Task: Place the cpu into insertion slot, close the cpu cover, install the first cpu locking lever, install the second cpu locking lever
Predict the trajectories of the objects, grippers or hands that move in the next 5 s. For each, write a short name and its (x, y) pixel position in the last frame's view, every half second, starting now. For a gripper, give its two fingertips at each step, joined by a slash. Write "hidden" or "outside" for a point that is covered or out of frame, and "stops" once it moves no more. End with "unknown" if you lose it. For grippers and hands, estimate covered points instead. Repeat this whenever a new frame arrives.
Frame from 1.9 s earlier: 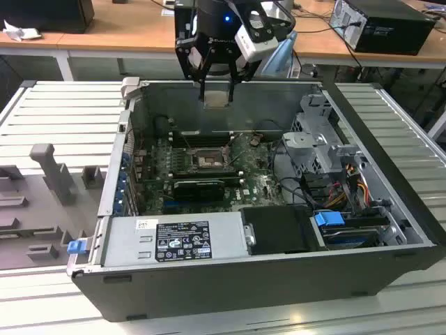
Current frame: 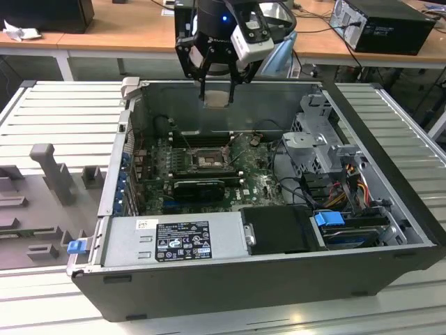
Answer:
gripper: (228, 101)/(205, 99) (229, 101)/(206, 98) (230, 102)/(207, 97) (230, 103)/(208, 97) (231, 104)/(209, 97) (231, 104)/(211, 96) (231, 105)/(212, 96) (232, 106)/(213, 96) (232, 107)/(215, 96) stops

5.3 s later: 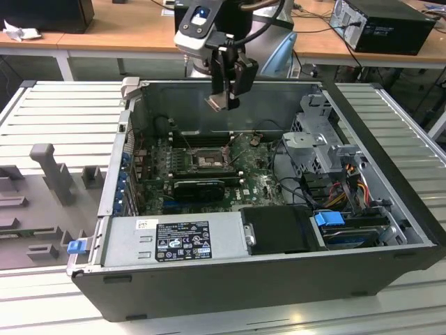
silver CPU chip: (222, 101) (223, 102) (223, 102) (224, 102) (224, 103) (224, 107) (223, 113) (222, 117) (220, 121) (220, 126) (218, 131)
gripper: (231, 108)/(219, 96) (230, 109)/(221, 96) (230, 110)/(222, 96) (229, 110)/(223, 96) (228, 111)/(224, 97) (228, 115)/(224, 100) (227, 121)/(223, 107) (226, 125)/(223, 111) (224, 129)/(221, 115) (223, 135)/(220, 121) (222, 140)/(219, 126)

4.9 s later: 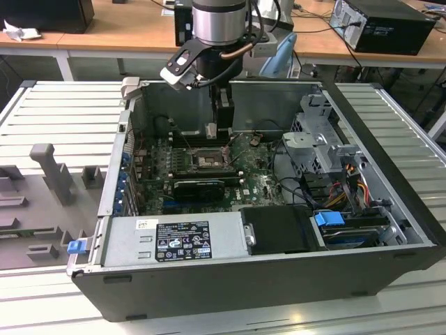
silver CPU chip: (219, 130) (217, 135) (216, 140) (214, 144) (213, 148) (211, 153) (209, 157) stops
gripper: (222, 139)/(219, 126) (221, 143)/(218, 129) (219, 150)/(216, 136) (218, 153)/(215, 139) (216, 157)/(214, 143) (213, 163)/(211, 150) (212, 165)/(210, 151) stops

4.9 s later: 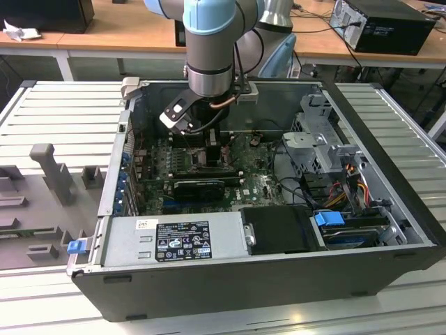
gripper: (211, 167)/(210, 153) (212, 167)/(210, 153) (212, 167)/(210, 152) (213, 167)/(211, 151) (213, 162)/(211, 149) (212, 154)/(212, 154) (212, 153)/(212, 153) (212, 150)/(212, 150) (212, 149)/(212, 149) (212, 148)/(212, 148) (213, 143)/(213, 143)

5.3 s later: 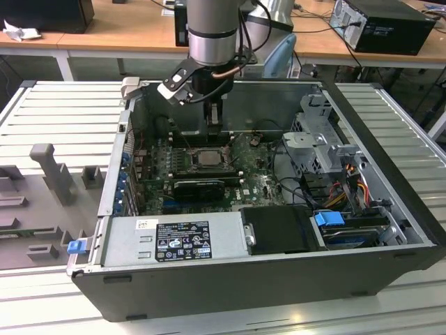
gripper: (213, 141)/(213, 140) (213, 133)/(213, 133) (225, 133)/(225, 133) (235, 137)/(235, 136) (245, 137)/(245, 137) (251, 137)/(251, 137) (255, 140)/(255, 140) (251, 143)/(251, 142) (248, 143)/(248, 143) (246, 145)/(246, 144) (242, 145)/(242, 145)

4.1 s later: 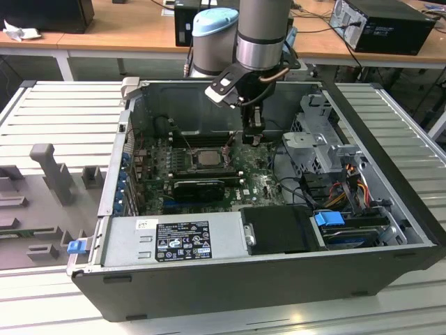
metal CPU socket cover: (231, 146) (230, 145) (229, 145) (228, 145) (226, 144) (216, 152) (210, 158) stops
gripper: (248, 143)/(248, 143) (245, 145)/(245, 145) (241, 145)/(241, 145) (238, 145)/(238, 145) (235, 145)/(235, 145) (232, 145)/(232, 145) (228, 145)/(228, 145) (224, 147)/(223, 147) (216, 148)/(216, 148) (212, 148)/(212, 148) (211, 147)/(211, 147)

